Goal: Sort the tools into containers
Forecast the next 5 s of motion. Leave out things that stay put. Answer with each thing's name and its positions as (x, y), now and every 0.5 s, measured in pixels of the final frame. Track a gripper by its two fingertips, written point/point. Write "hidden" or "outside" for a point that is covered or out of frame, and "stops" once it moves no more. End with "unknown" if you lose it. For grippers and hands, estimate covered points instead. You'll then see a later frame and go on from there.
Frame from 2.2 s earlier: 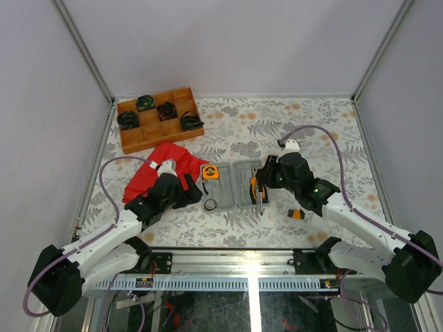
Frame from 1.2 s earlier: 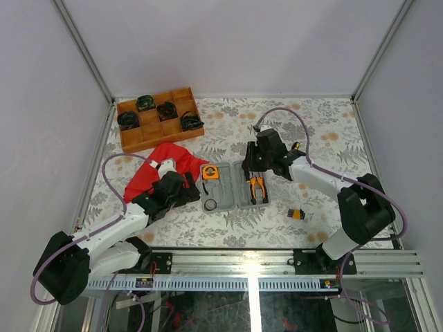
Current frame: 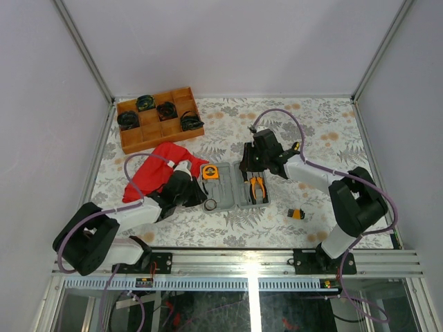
robot's right gripper: (241, 167)/(246, 167) (239, 170)/(244, 170) (241, 167)/(246, 167) (239, 165)/(249, 166) (243, 165)/(246, 166) (244, 170)/(247, 171) (243, 168)/(245, 168) (242, 168)/(247, 168) (246, 172)/(249, 172) (244, 175)/(246, 175) (243, 176)/(244, 176)

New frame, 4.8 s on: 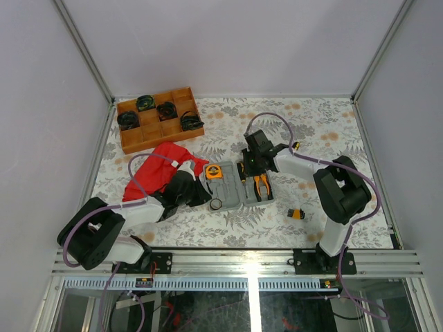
grey tool case: (238, 185) (238, 185) (237, 184) (233, 181) (230, 181) (231, 190) stops
first black and yellow screwdriver: (244, 181) (244, 181) (243, 180) (238, 176) (234, 176) (236, 186) stops
robot's left gripper: (209, 197)/(211, 196) (209, 197)/(211, 196) (209, 197)/(211, 196) (208, 198)/(210, 197) (205, 197)/(207, 196) (198, 200)/(200, 199) (200, 200)/(202, 200) (202, 202)/(205, 202) (194, 193)/(203, 191) (184, 174)/(199, 172) (181, 177)/(197, 177)
robot's right gripper: (244, 176)/(245, 175) (242, 176)/(243, 176) (242, 179)/(242, 179) (236, 178)/(236, 178) (234, 174)/(234, 174) (238, 188)/(238, 188) (238, 185)/(238, 185) (234, 178)/(239, 177) (255, 158)/(267, 157) (286, 157)/(299, 161) (286, 150)/(296, 153)

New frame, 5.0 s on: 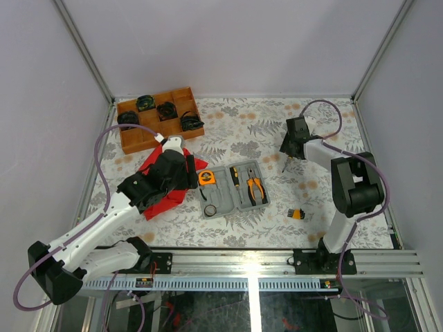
second black and yellow screwdriver: (289, 157) (289, 157) (289, 157) (293, 154) (270, 150) (241, 187) (235, 202) (238, 209) (240, 210) (239, 209) (234, 208)
robot's left gripper: (181, 177)/(197, 177) (181, 177)/(197, 177) (180, 177)/(196, 177) (179, 176)/(195, 176) (178, 176)/(194, 176) (177, 176)/(193, 175) (193, 184)/(208, 186) (210, 199)/(223, 203) (220, 209)/(230, 213) (226, 211)/(232, 213) (229, 214)/(232, 215)
robot's right gripper: (286, 149)/(296, 153) (287, 149)/(295, 152) (289, 152)/(293, 153) (292, 150)/(296, 151) (269, 142)/(273, 142) (236, 183)/(238, 180) (225, 208)/(226, 203) (228, 208)/(226, 204) (232, 213)/(230, 209) stops

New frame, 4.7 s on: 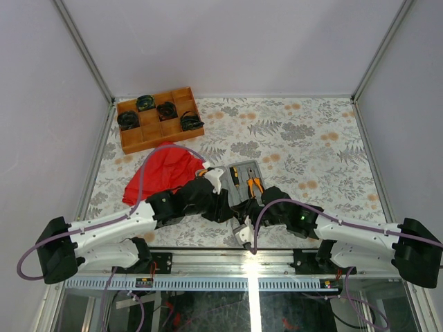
second black and yellow screwdriver: (239, 209) (230, 207) (226, 196) (222, 182) (219, 177) (219, 175) (221, 175) (221, 175) (233, 181) (249, 184) (252, 186)
robot's left gripper: (225, 212)/(233, 215) (227, 213)/(231, 215) (219, 204)/(224, 205) (210, 195)/(215, 196) (211, 192)/(216, 193) (210, 190)/(215, 191) (212, 190)/(217, 191) (213, 190)/(218, 191) (206, 191)/(223, 192) (196, 200)/(210, 197) (199, 202)/(206, 200)
robot's right gripper: (232, 213)/(230, 209) (233, 213)/(230, 205) (235, 207)/(239, 196) (224, 192)/(235, 184) (211, 185)/(221, 182) (213, 172)/(221, 174) (215, 174)/(221, 178) (215, 178)/(217, 179) (228, 181)/(231, 181) (248, 183)/(252, 183) (248, 185)/(252, 186)

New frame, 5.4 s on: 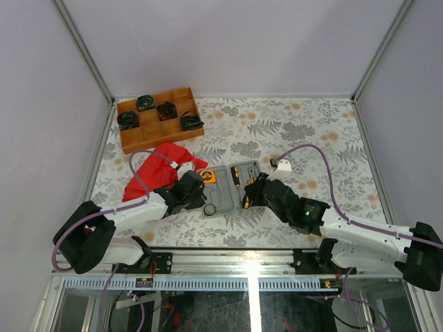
robot's right gripper: (246, 187)/(250, 187) (254, 186)/(258, 186) (247, 189)/(251, 189) (245, 187)/(249, 187) (247, 189)/(251, 189) (247, 193)/(251, 192) (249, 194)/(256, 193) (253, 194)/(257, 194) (249, 195)/(252, 195) stops

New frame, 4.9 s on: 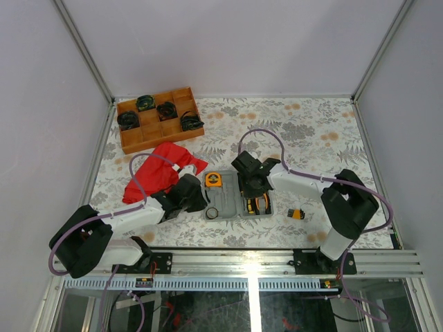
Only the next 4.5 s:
grey tool case: (237, 195) (237, 195) (237, 195) (238, 195) (238, 195) (238, 195) (238, 195) (237, 193) (225, 181) (215, 171)
first black and yellow screwdriver: (242, 192) (242, 192) (242, 192) (243, 192) (243, 192) (243, 192) (243, 192) (242, 189) (228, 176) (218, 165)
second black and yellow screwdriver: (249, 196) (249, 196) (249, 196) (250, 196) (250, 196) (250, 196) (250, 196) (249, 194) (235, 177) (226, 164)
red cloth: (163, 179) (163, 179) (163, 179) (163, 179) (163, 179) (163, 179) (163, 179) (163, 179) (158, 178) (153, 177)
robot's left gripper: (205, 203)/(206, 203) (206, 204)/(207, 204) (206, 204)/(207, 204) (206, 204)/(207, 204) (206, 204)/(207, 203) (206, 204)/(207, 204) (206, 204)/(207, 204) (206, 203)/(208, 203) (203, 199)/(204, 199) (196, 192)/(197, 192)
robot's right gripper: (248, 198)/(250, 197) (249, 200)/(251, 200) (249, 202)/(251, 202) (246, 199)/(251, 198) (245, 192)/(251, 191) (249, 195)/(251, 194) (249, 195)/(249, 195) (249, 197)/(249, 197) (241, 186)/(241, 186) (224, 168)/(224, 168)

